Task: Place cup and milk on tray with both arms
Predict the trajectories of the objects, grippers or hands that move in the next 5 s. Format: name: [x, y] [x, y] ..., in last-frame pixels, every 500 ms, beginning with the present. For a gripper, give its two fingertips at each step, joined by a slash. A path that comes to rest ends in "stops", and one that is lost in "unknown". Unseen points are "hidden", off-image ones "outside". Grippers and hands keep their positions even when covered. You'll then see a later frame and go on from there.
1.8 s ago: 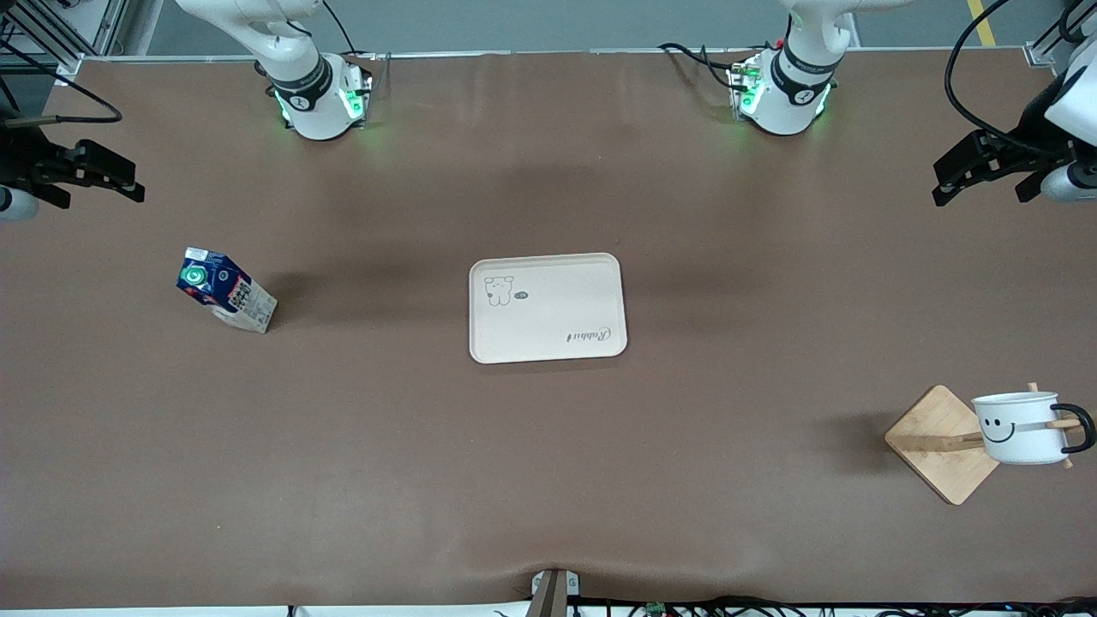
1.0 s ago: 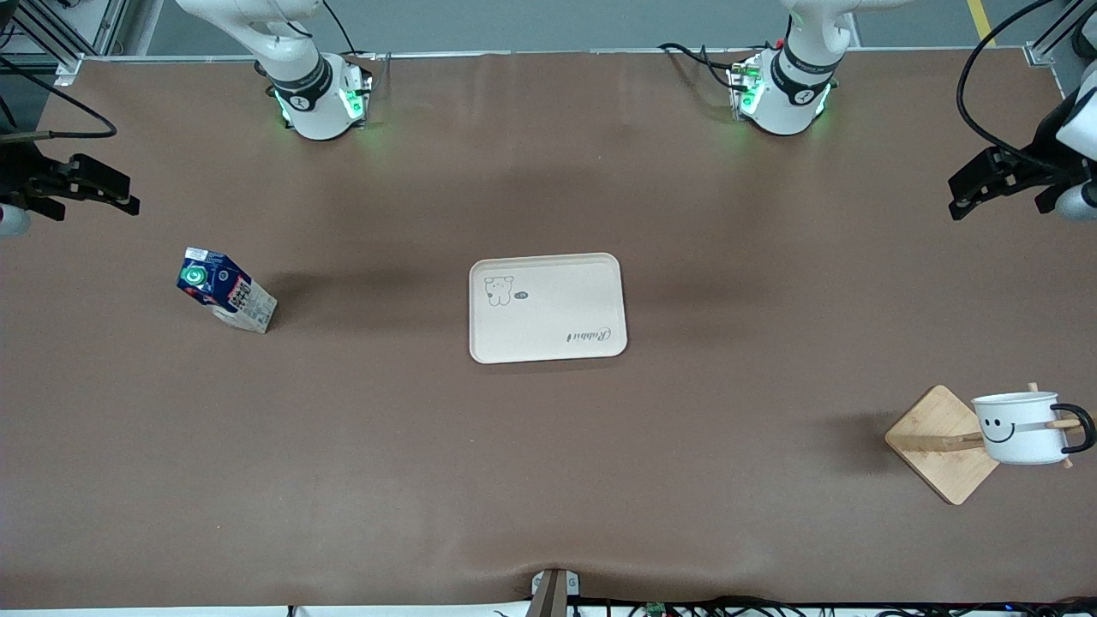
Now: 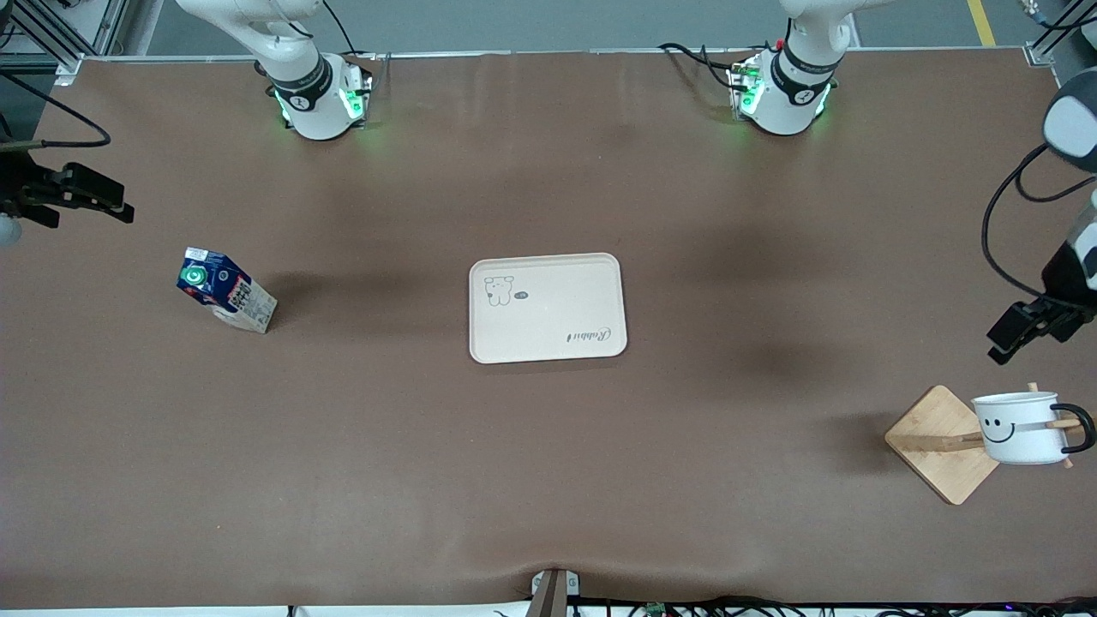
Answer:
white smiley cup: [1025, 428] [1025, 428] [1025, 429] [1028, 432] [1030, 436] [1016, 434] [952, 417] [785, 381] [653, 338] [604, 294] [595, 276]
robot's left gripper: [999, 361]/[1054, 340] [977, 405]/[1018, 387] [969, 418]/[997, 407] [978, 416]/[985, 413] [983, 420]/[988, 419] [968, 414]/[974, 413] [910, 388]/[917, 387] [753, 354]/[759, 354] [624, 314]/[629, 314] [575, 279]/[579, 278] [570, 264]/[574, 263]

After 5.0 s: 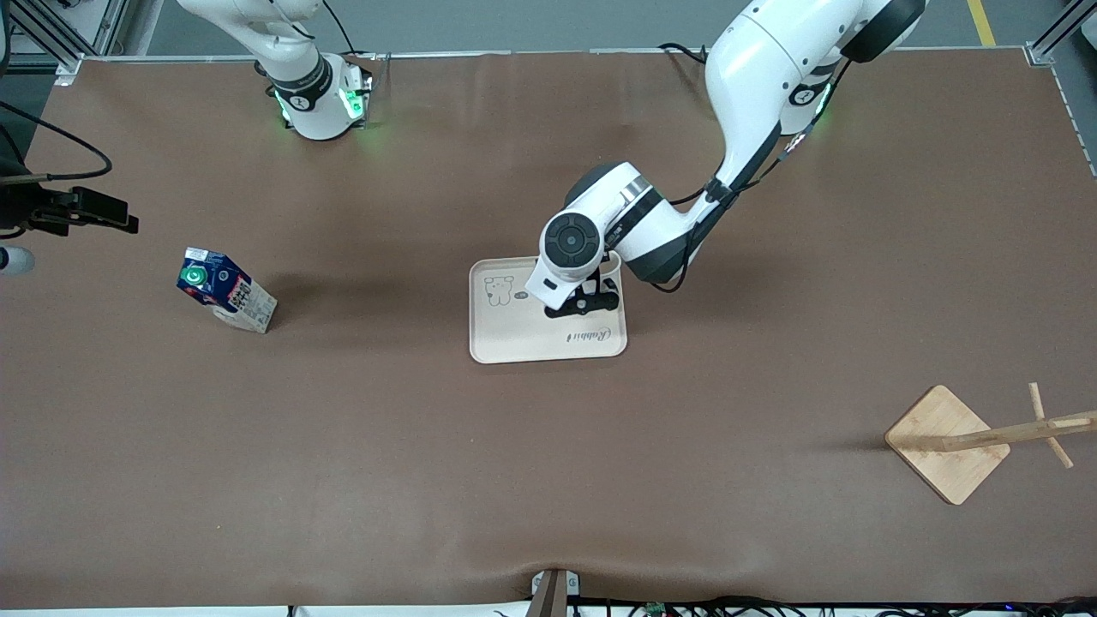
blue and white milk carton: [226, 290] [226, 290] [226, 290] [226, 290] [226, 290] [226, 290] [254, 289] [318, 286] [382, 284] [429, 284] [455, 285]
robot's left gripper: [570, 264]/[574, 263] [568, 253]/[572, 252] [570, 251]/[574, 250] [555, 257]/[583, 251] [574, 272]/[623, 260] [714, 306]/[777, 296] [857, 300]/[932, 287] [916, 250]/[997, 240] [945, 225]/[1024, 215] [937, 226]/[1015, 217] [935, 226]/[1013, 217]
robot's right gripper: [70, 229]/[134, 226] [101, 249]/[160, 247] [102, 247]/[159, 247] [129, 254]/[181, 258] [151, 257]/[199, 266] [167, 262]/[213, 273] [183, 266]/[225, 277] [198, 257]/[231, 263] [315, 255]/[352, 258] [424, 261]/[460, 262] [470, 273]/[505, 273]

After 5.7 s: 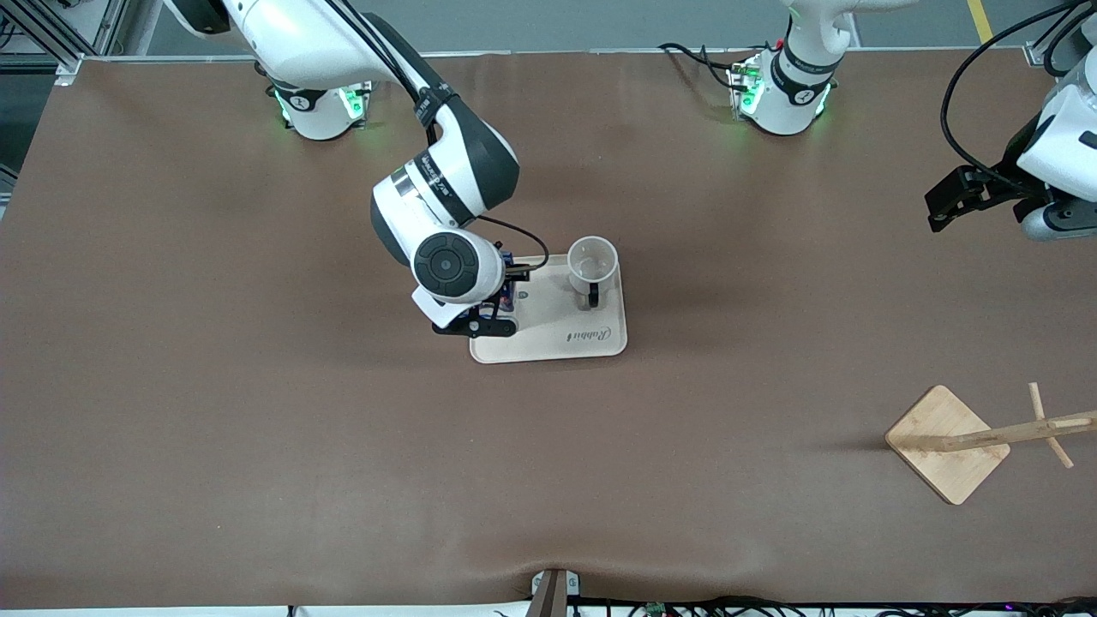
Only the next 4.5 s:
robot's right gripper: [471, 272]/[513, 273] [465, 273]/[515, 275] [458, 276]/[510, 277] [416, 275]/[472, 279] [297, 257]/[357, 271] [243, 246]/[303, 264] [150, 235]/[214, 248] [113, 189]/[183, 195] [89, 174]/[163, 172] [76, 182]/[150, 177]

